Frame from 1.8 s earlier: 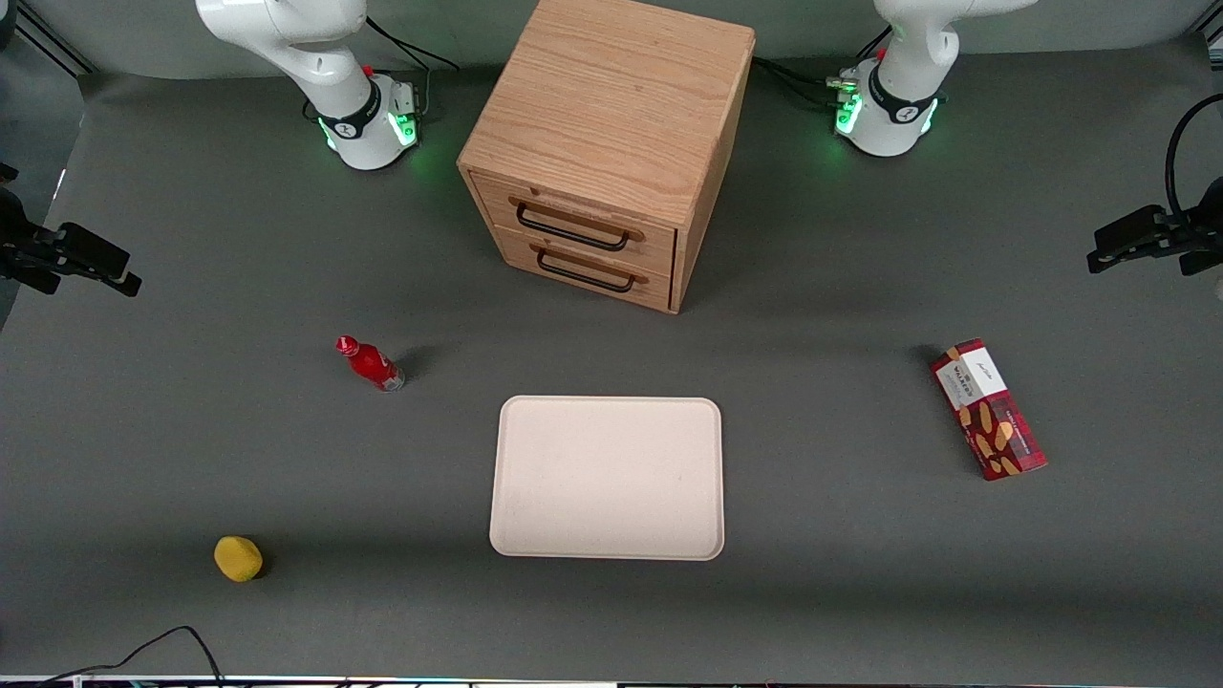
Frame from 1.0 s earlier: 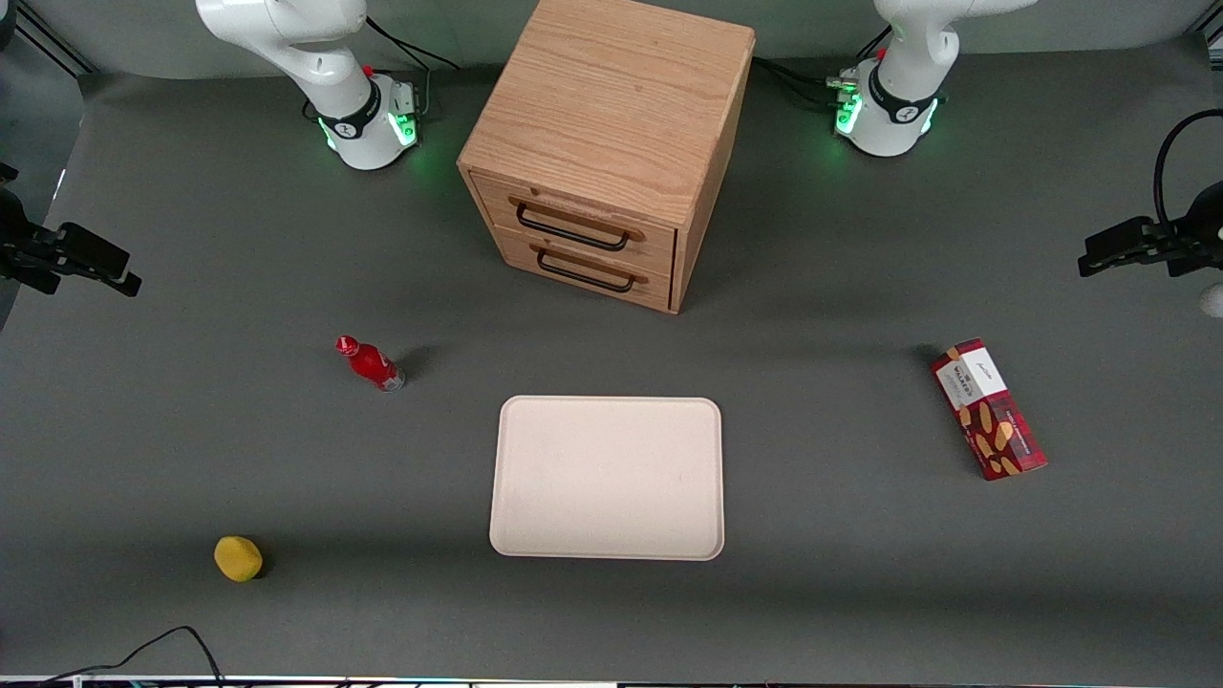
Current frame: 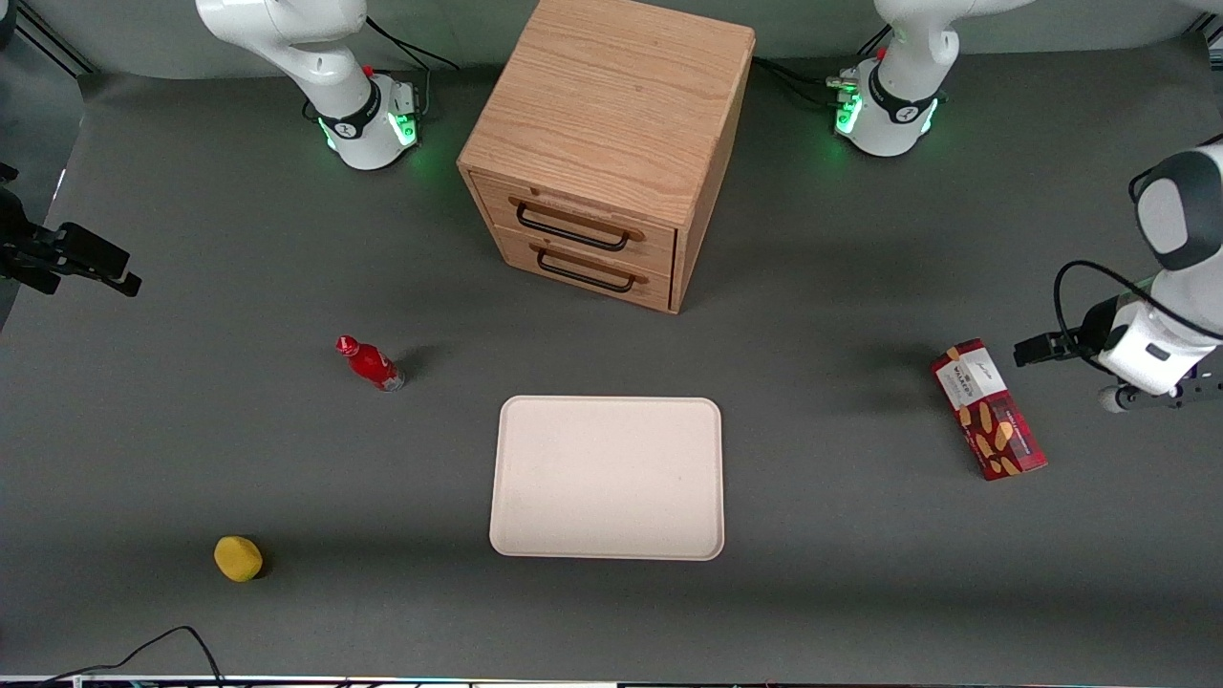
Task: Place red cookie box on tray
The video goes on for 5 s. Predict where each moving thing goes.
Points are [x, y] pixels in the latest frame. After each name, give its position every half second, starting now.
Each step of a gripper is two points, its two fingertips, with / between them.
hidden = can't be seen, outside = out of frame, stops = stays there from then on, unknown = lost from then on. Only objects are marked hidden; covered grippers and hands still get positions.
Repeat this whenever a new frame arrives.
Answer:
red cookie box: [988, 409] [988, 409] [988, 409] [988, 409] [990, 407] [1012, 380] [1059, 316] [1099, 253] [1059, 234] [949, 260] [833, 295]
gripper: [1020, 359]/[1082, 350] [992, 400]/[1047, 389] [974, 417]/[1024, 405] [971, 419]/[1020, 407] [980, 418]/[999, 413] [994, 396]/[1010, 392] [1055, 327]/[1073, 322] [1095, 252]/[1117, 247] [1059, 245]/[1082, 240] [935, 272]/[956, 265] [819, 304]/[840, 299]

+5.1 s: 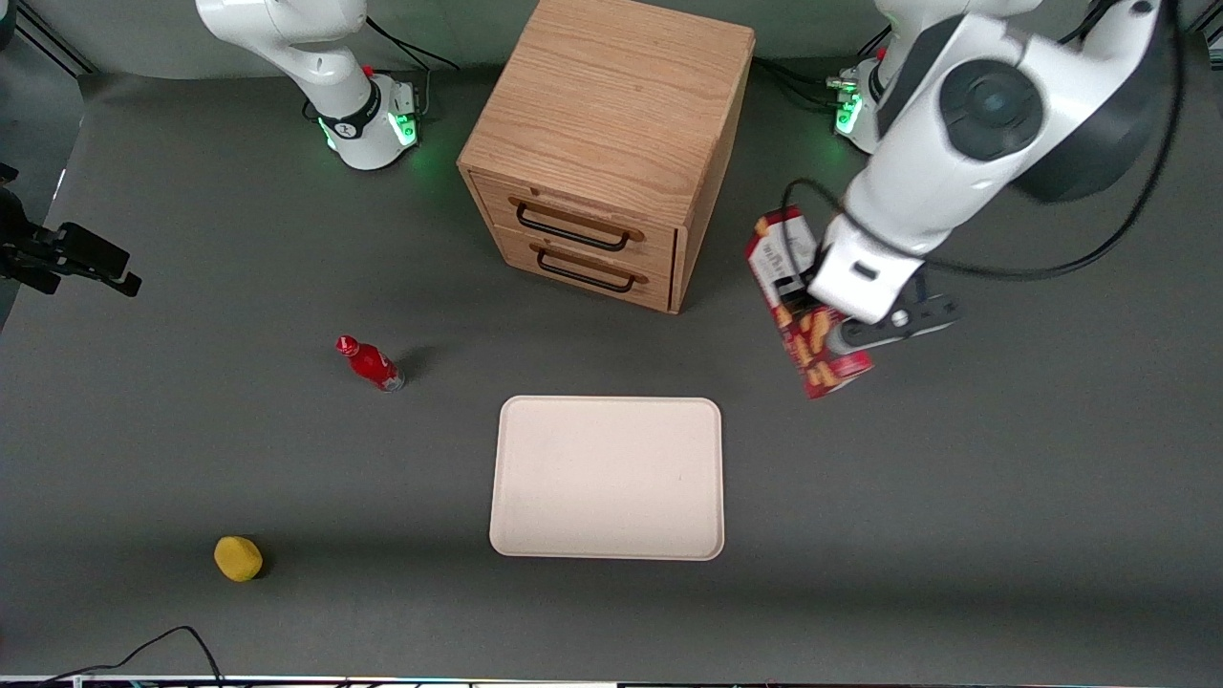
red cookie box: [810, 302] [701, 375] [697, 406] [694, 435] [692, 459] stops
gripper: [791, 316]/[811, 311] [689, 387]/[707, 381] [665, 427]/[683, 424] [666, 438]/[683, 437] [687, 466]/[703, 463] [677, 464]/[703, 460] [664, 465]/[717, 457] [703, 419]/[766, 414] [834, 343]/[905, 343] [1003, 304]/[1080, 311] [1084, 282]/[1165, 295]

